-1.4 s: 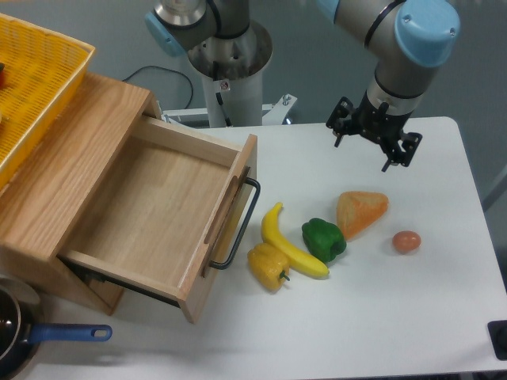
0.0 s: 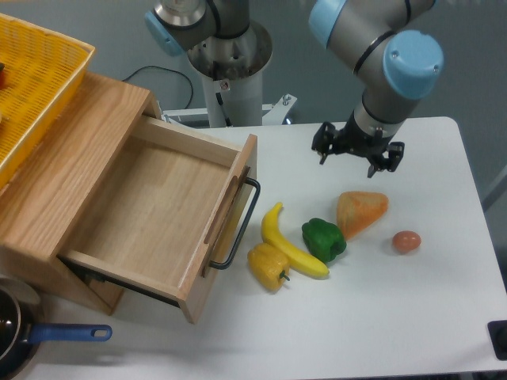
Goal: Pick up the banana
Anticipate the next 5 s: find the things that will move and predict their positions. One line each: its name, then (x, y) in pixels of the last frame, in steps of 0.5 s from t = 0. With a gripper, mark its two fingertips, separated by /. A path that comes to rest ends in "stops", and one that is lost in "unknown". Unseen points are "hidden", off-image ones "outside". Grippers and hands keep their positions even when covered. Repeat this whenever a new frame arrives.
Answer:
gripper: (367, 172)/(323, 159) (366, 199)/(323, 200) (348, 204)/(308, 210) (336, 208)/(299, 218) (326, 217)/(290, 228) (312, 223)/(275, 235) (304, 227)/(267, 239) (311, 227)/(274, 239) (310, 223)/(273, 234) (303, 224)/(266, 235) (293, 227)/(256, 237)

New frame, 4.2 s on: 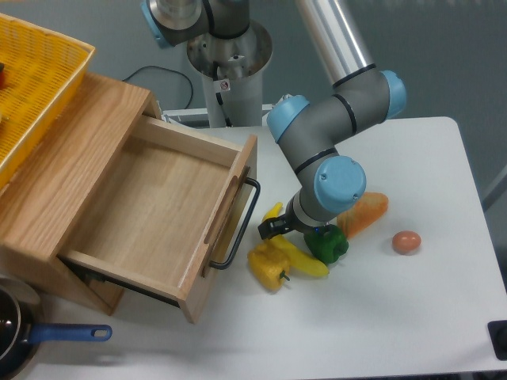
yellow banana: (290, 248) (290, 248) (290, 248) (290, 248) (290, 248) (291, 248) (292, 248) (295, 248) (298, 246) (306, 243) (319, 234)
gripper: (307, 222)/(270, 233) (294, 227)/(257, 237) (293, 227)/(257, 237) (293, 230)/(257, 240) (295, 228)/(262, 237) (292, 230)/(265, 237) (290, 231)/(269, 237) (289, 232)/(273, 237) (292, 229)/(276, 234) (297, 225)/(280, 228) (314, 215)/(295, 216)

